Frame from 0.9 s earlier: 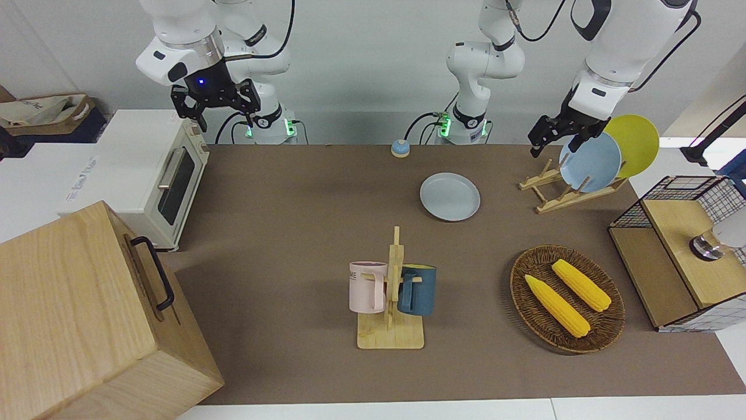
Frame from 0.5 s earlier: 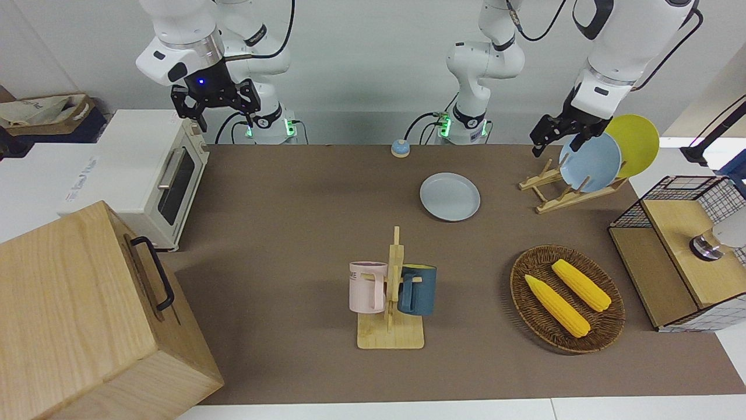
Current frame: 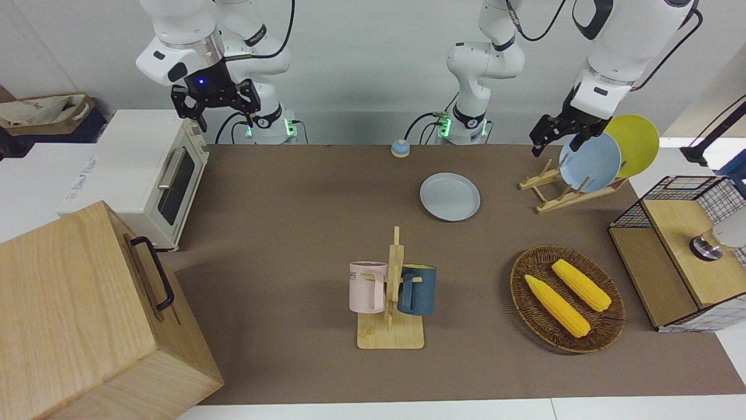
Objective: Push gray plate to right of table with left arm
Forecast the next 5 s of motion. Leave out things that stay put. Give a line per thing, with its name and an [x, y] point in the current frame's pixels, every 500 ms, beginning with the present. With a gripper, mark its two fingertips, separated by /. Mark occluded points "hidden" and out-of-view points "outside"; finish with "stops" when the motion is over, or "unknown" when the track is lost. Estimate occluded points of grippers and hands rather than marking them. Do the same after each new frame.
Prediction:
robot's left gripper: [536, 154]/[571, 149] [530, 156]/[564, 151] [520, 159]/[551, 154] [508, 172]/[537, 167] [489, 184]/[515, 178] [469, 189]/[494, 183] [466, 196]/[490, 190] [474, 197]/[482, 195] [478, 196]/[480, 195] [478, 196]/[479, 195] [466, 199]/[467, 199]

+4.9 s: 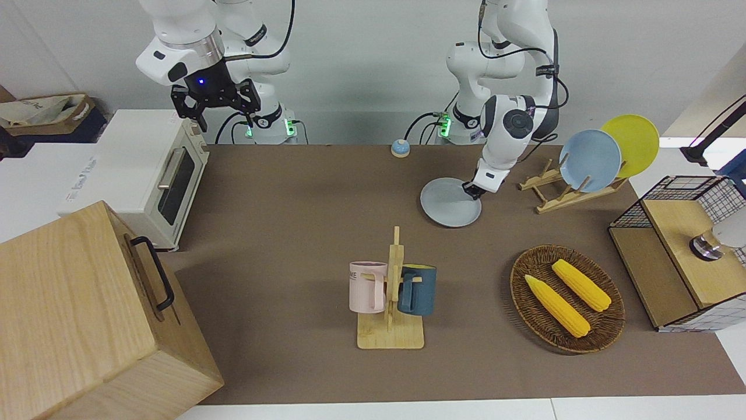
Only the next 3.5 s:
gray plate: [451, 202] [405, 213] [358, 219] [345, 221] stops
robot's left gripper: [474, 197]/[475, 197] [429, 204]/[431, 204] [382, 207]/[383, 207] [365, 209]/[369, 207] [356, 217]/[378, 204] [369, 210]/[395, 198] [425, 192]/[456, 183] [470, 177]/[503, 170]

